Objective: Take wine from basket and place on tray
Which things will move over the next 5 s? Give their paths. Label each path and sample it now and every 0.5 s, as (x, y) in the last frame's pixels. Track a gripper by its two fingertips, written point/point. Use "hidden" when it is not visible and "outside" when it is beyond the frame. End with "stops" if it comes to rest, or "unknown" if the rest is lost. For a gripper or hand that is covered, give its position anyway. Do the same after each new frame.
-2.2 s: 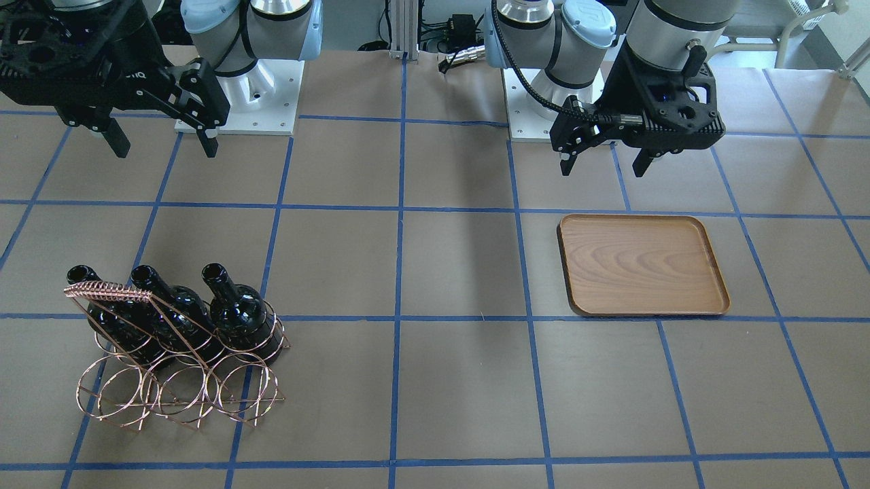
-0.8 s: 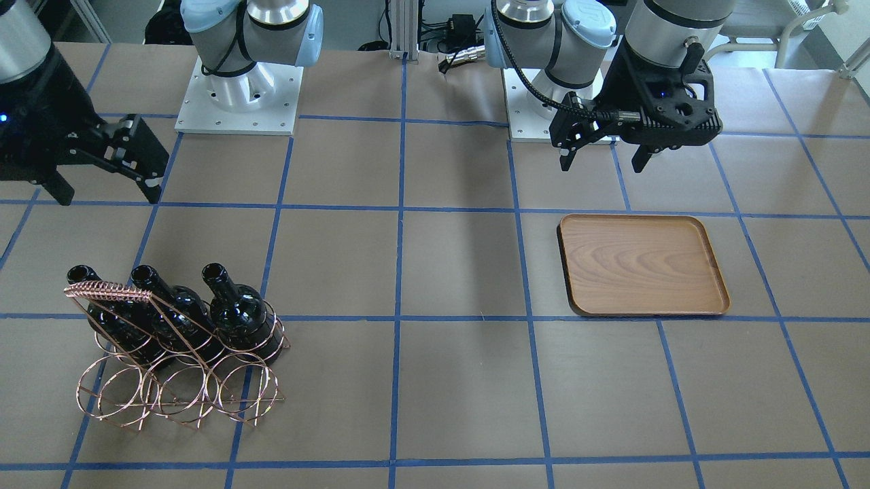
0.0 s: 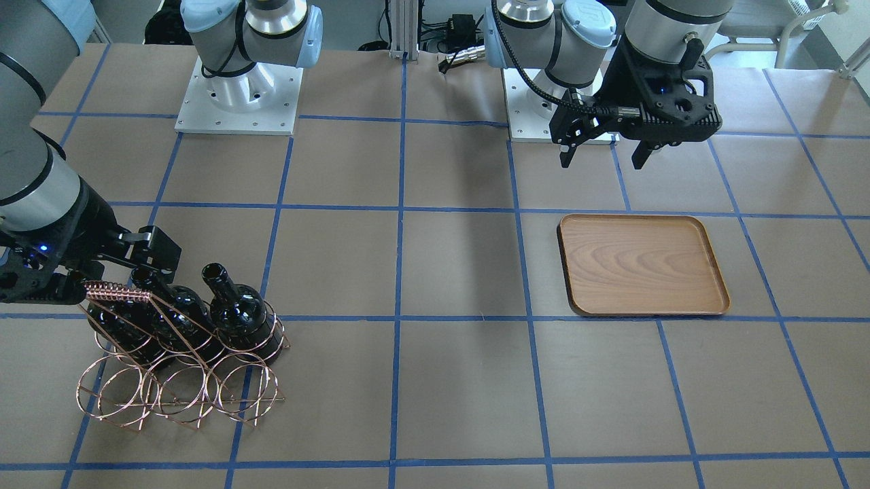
dark wine bottle: (182, 314) (182, 314) (182, 314) (178, 283) (173, 242) (228, 224) (342, 230) (381, 232) (402, 233) (424, 233) (430, 232)
robot's left gripper: (632, 165)/(566, 164) (632, 165)/(566, 163) (633, 163)/(567, 162) (633, 163)/(567, 162) (635, 163)/(569, 162) (648, 163)/(582, 163) (671, 164)/(604, 163) (674, 162)/(607, 160) (672, 162)/(605, 160) stops
robot's right gripper: (164, 276)/(96, 274) (175, 279)/(112, 277) (165, 288)/(134, 288) (147, 283)/(121, 282) (120, 205)/(90, 204) (198, 154)/(172, 153) (344, 182)/(322, 177) (432, 192)/(413, 187) (441, 177)/(422, 171) (440, 192)/(421, 186) (441, 196)/(422, 190)

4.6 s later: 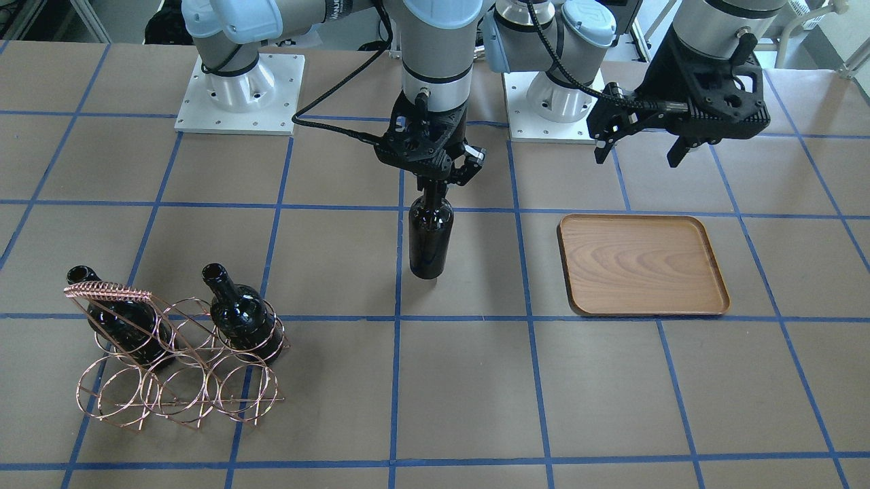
robot's left gripper: (667, 163)/(600, 160) (665, 164)/(599, 161) (664, 163)/(598, 160) (665, 154)/(598, 151) (643, 153)/(577, 150) (534, 152)/(471, 145) (467, 177)/(409, 166) (451, 191)/(402, 181) (447, 198)/(406, 191) (449, 204)/(409, 197) (446, 211)/(410, 205)
robot's right gripper: (440, 195)/(421, 189) (441, 196)/(422, 190) (448, 197)/(416, 187) (450, 194)/(398, 182) (358, 179)/(294, 172) (266, 158)/(196, 156) (263, 154)/(188, 152) stops

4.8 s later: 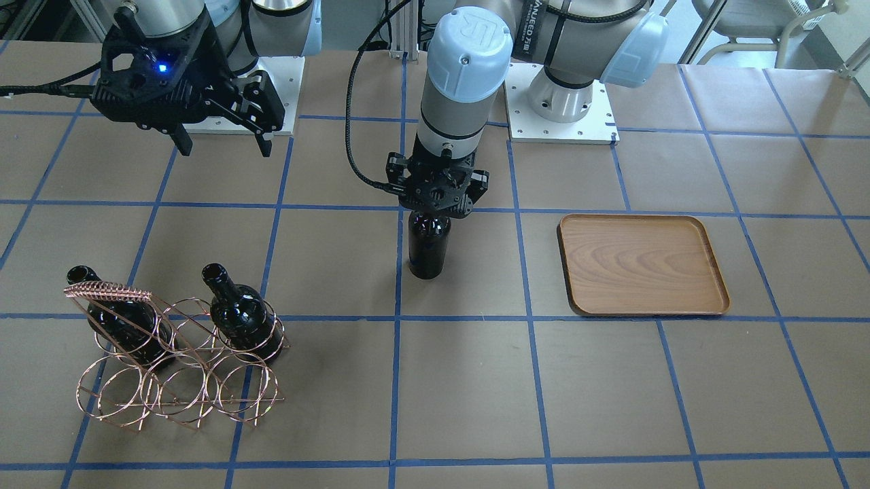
dark wine bottle: (430, 234) (428, 233) (430, 231) (441, 228) (494, 228) (573, 229) (646, 231) (659, 233) stops
robot's left gripper: (448, 209)/(409, 201) (438, 209)/(418, 205) (439, 206)/(419, 202) (455, 202)/(436, 198) (508, 207)/(488, 203) (614, 211)/(593, 207) (681, 205)/(661, 200) (707, 206)/(689, 201) (708, 212)/(689, 207) (708, 212)/(686, 206) (736, 199)/(680, 188)

